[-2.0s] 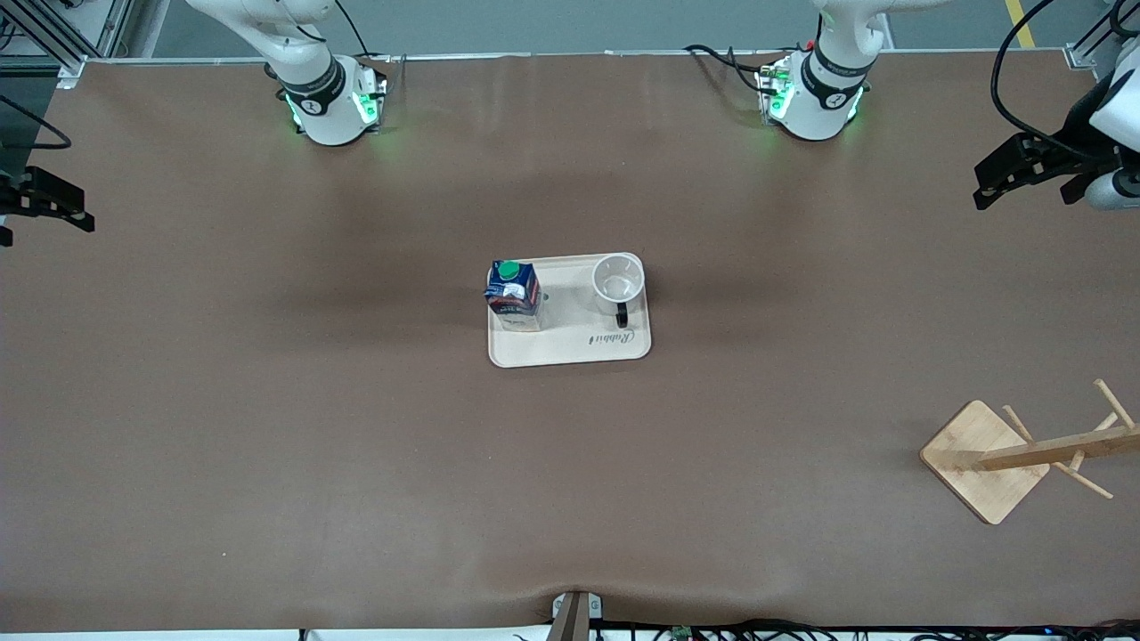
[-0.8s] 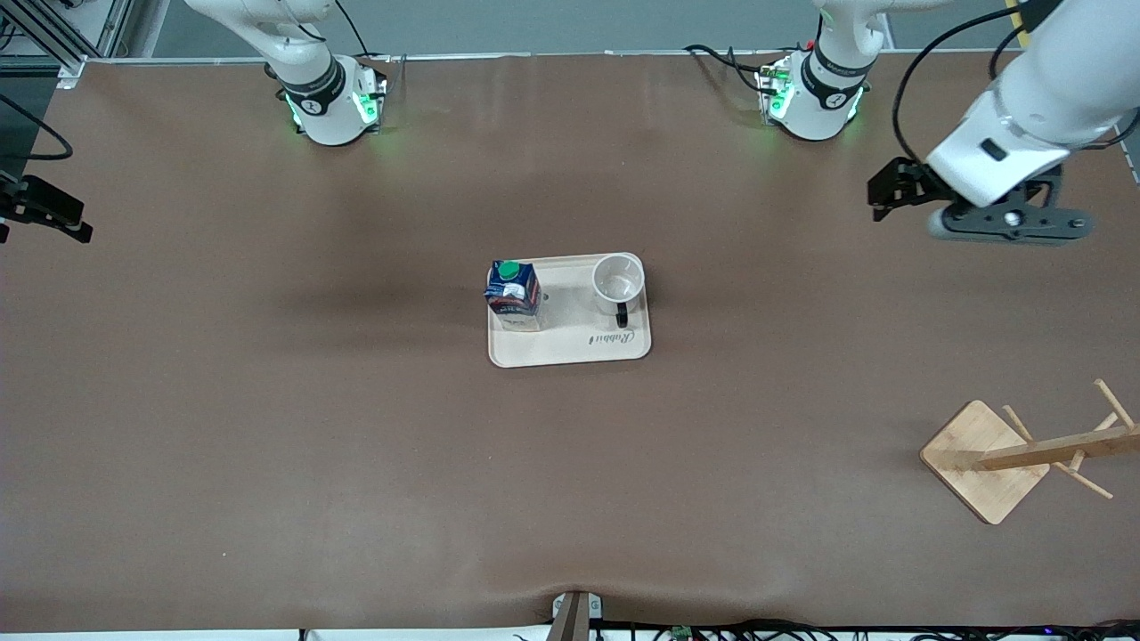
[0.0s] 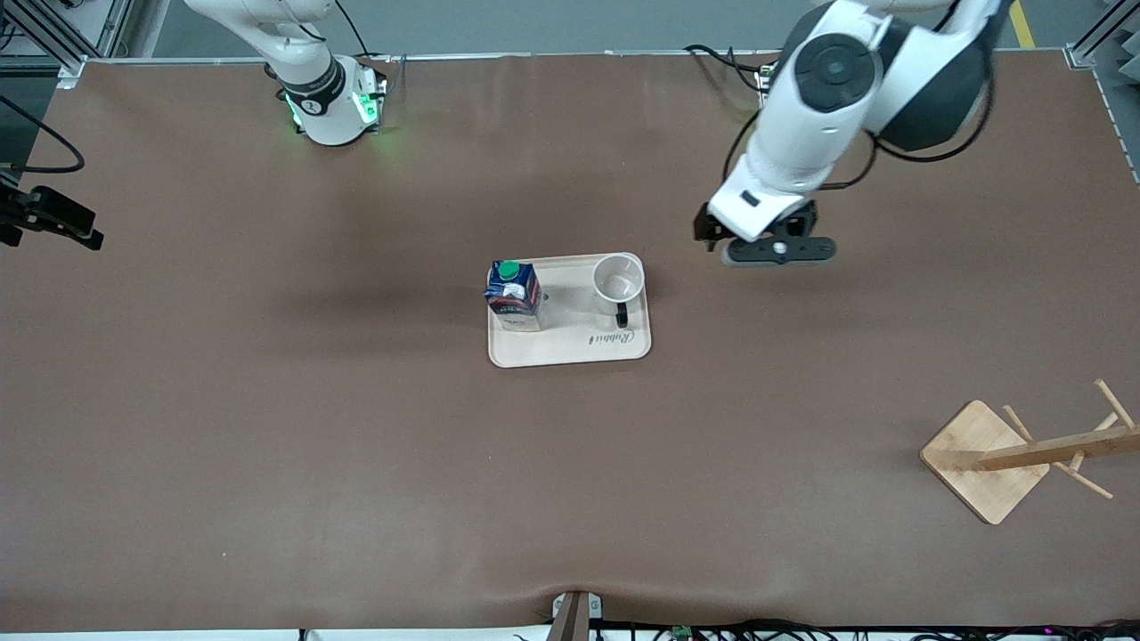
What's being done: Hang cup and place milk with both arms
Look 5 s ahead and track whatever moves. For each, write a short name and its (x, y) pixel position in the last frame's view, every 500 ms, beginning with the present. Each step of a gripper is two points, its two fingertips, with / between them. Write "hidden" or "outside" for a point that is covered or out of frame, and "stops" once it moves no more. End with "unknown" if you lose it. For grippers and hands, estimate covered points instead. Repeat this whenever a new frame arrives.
white smiley mug: (618, 283) (618, 284) (617, 288) (617, 292) (625, 297) (710, 307) (882, 312) (1010, 306) (1056, 318) (1071, 325) (1086, 331)
robot's left gripper: (716, 249)/(776, 249) (637, 274)/(690, 266) (616, 282)/(660, 273) (621, 275)/(642, 271) (640, 297)/(644, 296) (738, 298)/(742, 297) (929, 315)/(934, 315) (1056, 312)/(1062, 313) (1110, 328)/(1116, 329) (1105, 341)/(1110, 343) (1126, 345)/(1131, 347)
robot's right gripper: (22, 240)/(97, 243) (26, 242)/(100, 246) (75, 269)/(141, 272) (98, 265)/(158, 268) (104, 259)/(161, 262) (141, 281)/(196, 281) (268, 288)/(325, 293) (393, 309)/(447, 319) (466, 285)/(519, 294) (475, 282)/(528, 290) (484, 285)/(535, 293)

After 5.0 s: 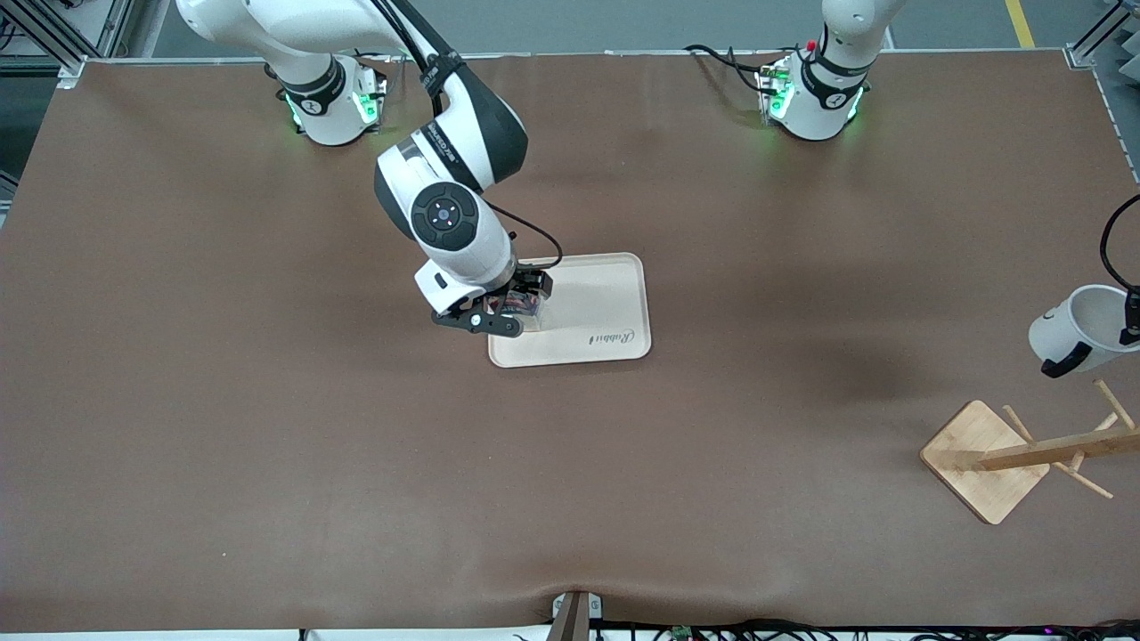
white smiley mug: (1085, 329) (1101, 348) (1106, 373) (1068, 421) (1075, 402) (1081, 397) (1071, 404) (1067, 408) (1079, 399) (1074, 402) (1068, 407)
blue milk carton: (520, 297) (513, 297) (474, 299) (338, 312) (217, 339) (243, 331) (248, 323) stops
robot's left gripper: (1123, 344)/(1129, 345) outside outside (1138, 391)/outside (1118, 351)/outside (1127, 328)/outside (1088, 296)/outside (1010, 256)/(1091, 255) (972, 226)/(1050, 223) stops
robot's right gripper: (483, 285)/(535, 293) (491, 286)/(525, 291) (454, 285)/(485, 292) (287, 309)/(319, 319) (161, 331)/(189, 345) (196, 327)/(223, 336) (202, 319)/(229, 326) (194, 318)/(223, 324) (180, 315)/(229, 325) (174, 319)/(224, 330) (78, 322)/(137, 337)

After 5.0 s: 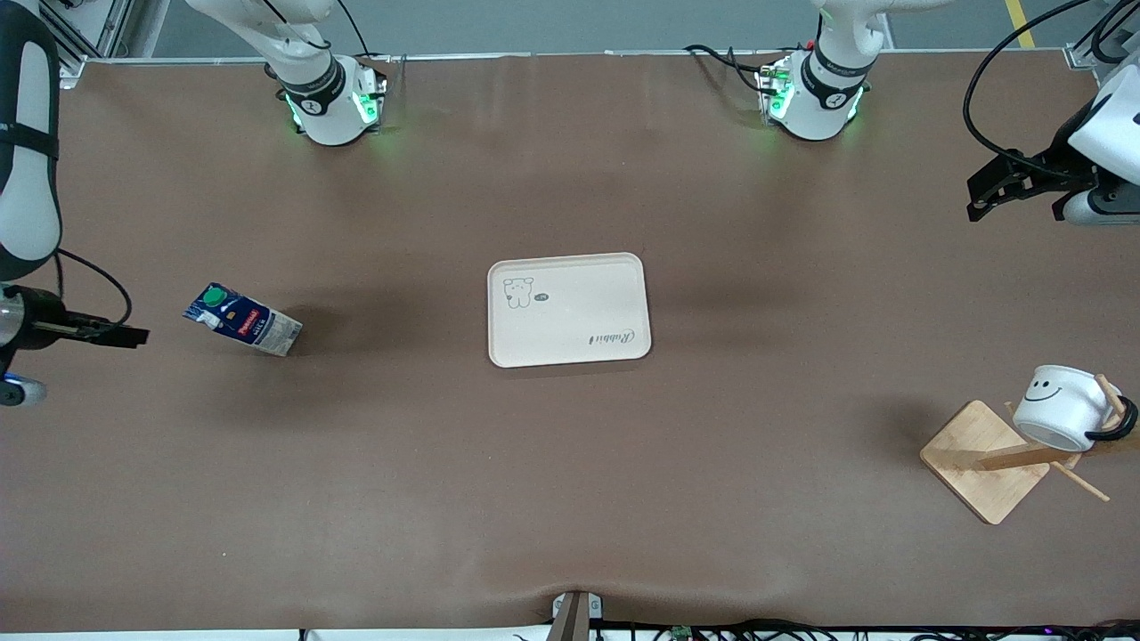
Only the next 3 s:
robot's right gripper: (87, 321)/(144, 336) (38, 297)/(104, 313) (22, 232)/(87, 248) (32, 234)/(96, 249) (38, 229)/(103, 243) (43, 229)/(108, 243) (37, 236)/(107, 242)

